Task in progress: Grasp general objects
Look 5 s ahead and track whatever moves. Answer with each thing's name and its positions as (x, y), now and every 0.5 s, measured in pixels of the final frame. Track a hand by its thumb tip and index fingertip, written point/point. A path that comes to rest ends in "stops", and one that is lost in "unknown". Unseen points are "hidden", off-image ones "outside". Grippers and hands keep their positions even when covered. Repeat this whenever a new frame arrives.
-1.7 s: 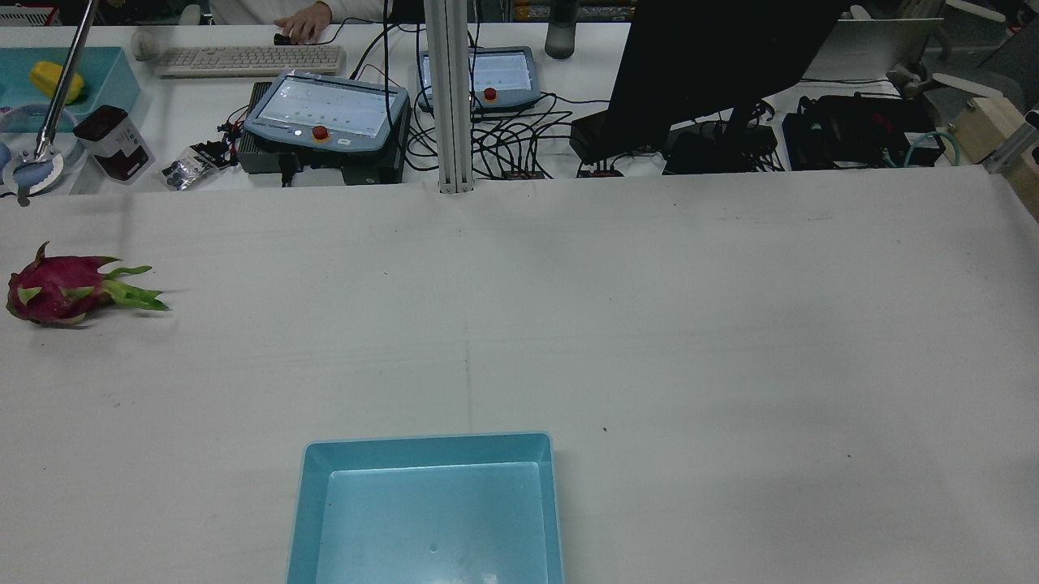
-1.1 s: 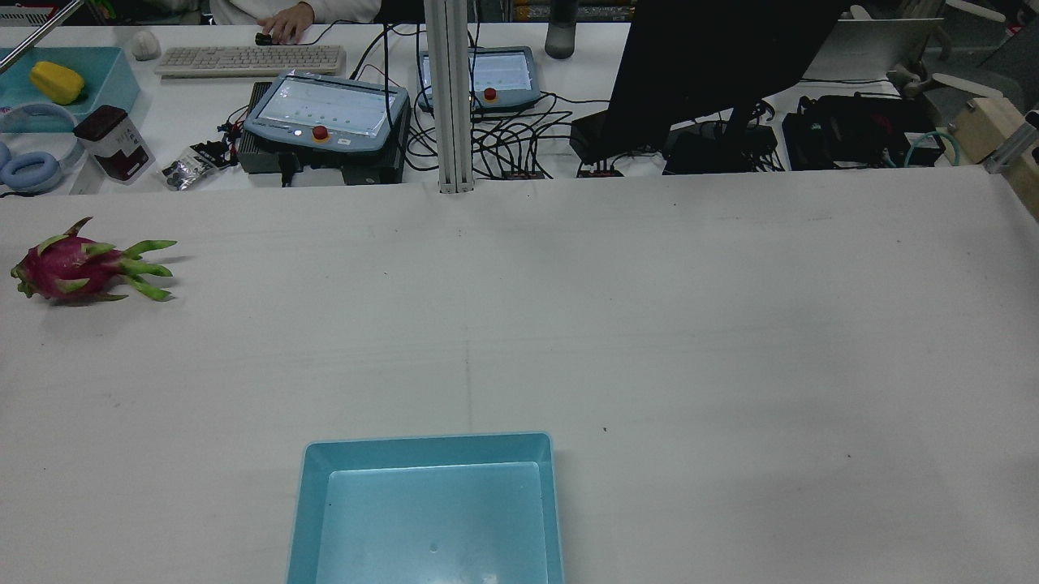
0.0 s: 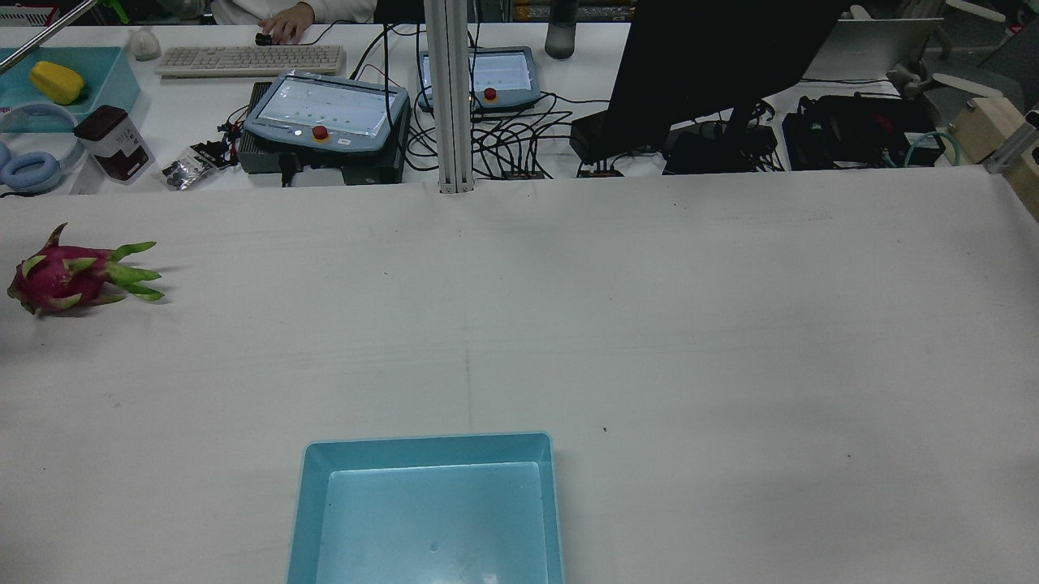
white five-fingered robot hand: outside outside outside (77, 297)/(116, 146) (94, 316)/(133, 171) (107, 321)/(138, 192) (102, 323)/(133, 198) (89, 331)/(99, 234) (83, 333)/(86, 240) (83, 333)/(94, 225) (83, 333)/(103, 209)

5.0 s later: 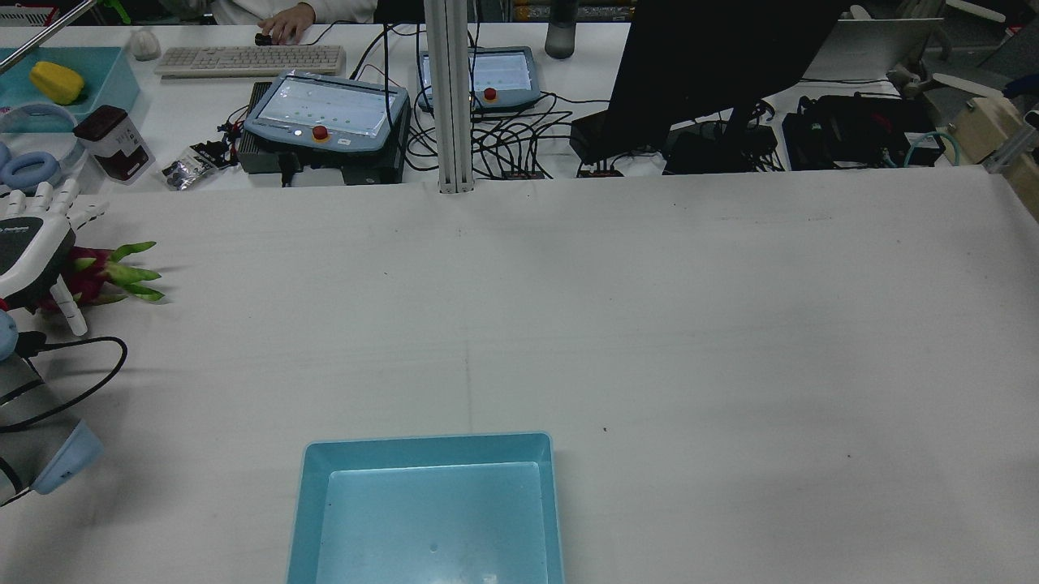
pink dragon fruit: (75, 277) (71, 276) (68, 274) (67, 273) (71, 267) (77, 251) (78, 197) (100, 172) (176, 217) (267, 299) (325, 361)
white five-fingered robot hand: (83, 333)/(104, 209) (83, 333)/(98, 206) (84, 332)/(92, 212) (87, 331)/(84, 240) (90, 327)/(85, 241) (102, 308)/(87, 221) (103, 251)/(99, 161) (104, 232)/(131, 136) (154, 286)/(211, 185) (228, 375)/(306, 271) (275, 444)/(366, 333)

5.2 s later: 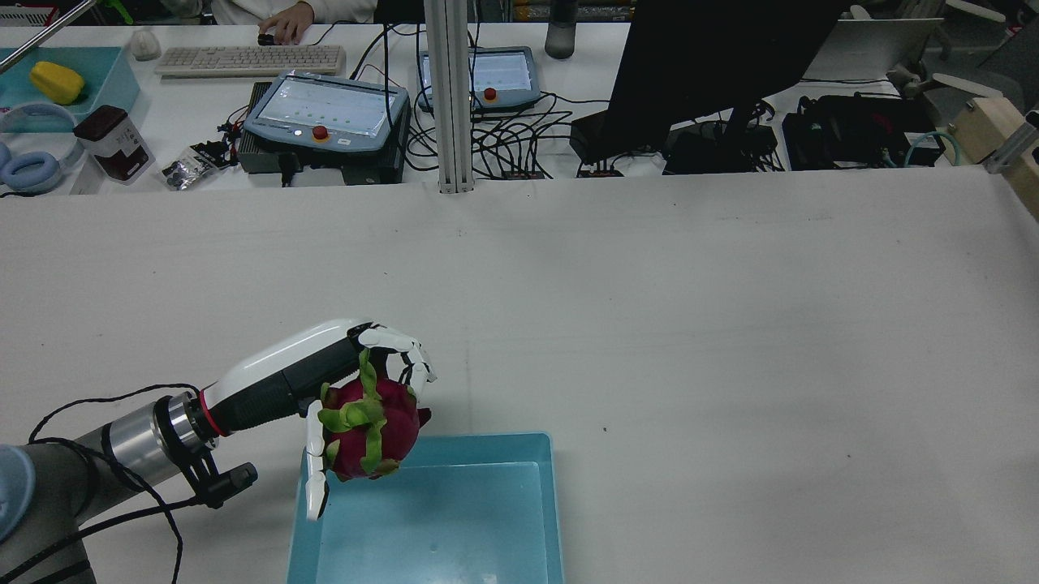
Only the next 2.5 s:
pink dragon fruit: (372, 423) (425, 527) (432, 539) stops
white five-fingered robot hand: (313, 517)/(414, 394) (369, 582)/(471, 506) (373, 582)/(479, 524) (376, 582)/(480, 512) (377, 582)/(479, 508) (377, 582)/(476, 505)

